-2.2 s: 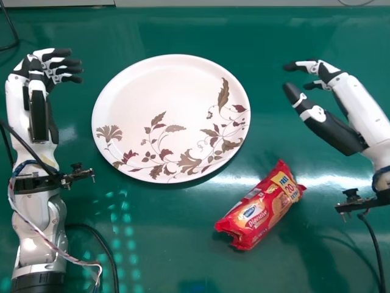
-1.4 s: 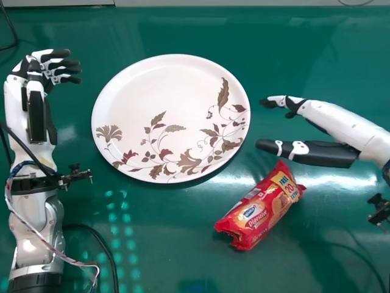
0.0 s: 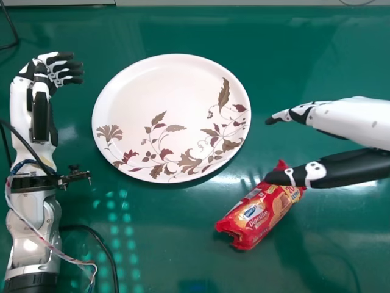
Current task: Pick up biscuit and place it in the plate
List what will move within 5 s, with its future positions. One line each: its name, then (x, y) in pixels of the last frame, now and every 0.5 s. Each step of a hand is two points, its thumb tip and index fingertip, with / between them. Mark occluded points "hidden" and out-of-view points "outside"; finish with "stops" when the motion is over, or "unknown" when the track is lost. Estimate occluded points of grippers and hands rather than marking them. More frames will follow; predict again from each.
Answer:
left robot hand: (40, 66)/(73, 56) (43, 61)/(74, 50) (43, 59)/(74, 47) (42, 59)/(72, 47) (40, 59)/(69, 47) (37, 59)/(67, 46) (35, 60)/(66, 47) (32, 58)/(62, 45) (28, 56)/(59, 43) (26, 54)/(56, 41) (23, 54)/(55, 40)
right robot hand: (266, 178)/(266, 122) (260, 204)/(259, 142) (259, 225)/(253, 158) (267, 238)/(250, 167) (274, 245)/(248, 173) (269, 233)/(250, 171) (254, 221)/(249, 170) (251, 205)/(249, 168) (248, 190)/(249, 165) (246, 199)/(248, 169) (245, 225)/(247, 178)

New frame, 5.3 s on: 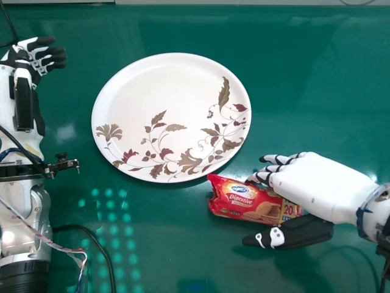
red biscuit packet: (257, 204) (259, 196) (262, 188) (261, 184) (257, 182) (258, 184) (258, 184) (258, 184) (258, 184) (259, 182) (265, 176)
left robot hand: (22, 53)/(54, 39) (18, 49)/(51, 35) (14, 45)/(47, 31) (13, 43)/(46, 29) (15, 44)/(49, 31) (20, 49)/(53, 36) (19, 53)/(53, 39) (22, 54)/(54, 41) (22, 53)/(54, 40) stops
right robot hand: (244, 241)/(247, 183) (240, 213)/(249, 170) (236, 185)/(251, 157) (241, 164)/(256, 146) (252, 135)/(263, 129) (258, 108)/(265, 103) (247, 177)/(262, 154) (240, 218)/(264, 161) (238, 219)/(264, 163) (239, 210)/(267, 165) (247, 195)/(275, 161)

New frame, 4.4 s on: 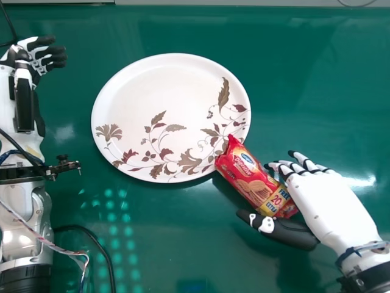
red biscuit packet: (258, 184) (264, 177) (270, 171) (268, 160) (237, 128) (206, 97) (178, 71) (168, 71) (172, 82) stops
white floral plate: (171, 118) (171, 118) (170, 118) (170, 118) (170, 117) (170, 117) (167, 118) (158, 122) (159, 123) stops
left robot hand: (22, 53)/(55, 39) (20, 52)/(53, 38) (18, 50)/(52, 36) (17, 50)/(51, 36) (21, 51)/(55, 37) (25, 52)/(59, 39) (28, 53)/(62, 39) (30, 52)/(62, 38) (32, 52)/(64, 38) (34, 51)/(66, 38) (37, 52)/(69, 40)
right robot hand: (238, 212)/(265, 166) (246, 198)/(274, 161) (254, 184)/(282, 157) (254, 167)/(282, 147) (225, 136)/(250, 114) (195, 106)/(218, 81) (169, 81)/(189, 55) (159, 80)/(176, 56) (161, 95)/(178, 63) (183, 87)/(197, 47) (261, 48)/(260, 35)

